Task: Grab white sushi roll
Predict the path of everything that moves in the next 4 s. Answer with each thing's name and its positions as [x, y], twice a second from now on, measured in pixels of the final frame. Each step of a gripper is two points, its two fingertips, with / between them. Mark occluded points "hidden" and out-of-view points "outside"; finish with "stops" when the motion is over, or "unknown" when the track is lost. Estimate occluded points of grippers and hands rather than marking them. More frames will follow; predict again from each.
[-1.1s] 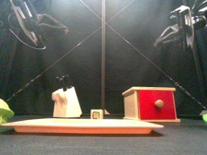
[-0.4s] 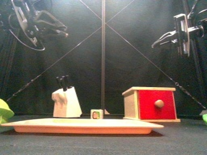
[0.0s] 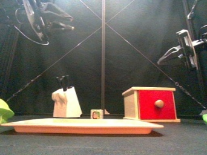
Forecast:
left gripper: [72, 19]/[73, 28] [88, 32]/[87, 40] [92, 59]/[88, 63] [100, 87]/[94, 87] [106, 99]/[98, 99] [105, 107]/[93, 107] [104, 115]/[89, 115] [103, 117]/[89, 117] [102, 116]/[88, 116]
right gripper: [158, 63]/[158, 64] [157, 65]/[158, 66] [154, 46]/[155, 47] [156, 33]/[157, 34] [157, 31]/[158, 32] stops

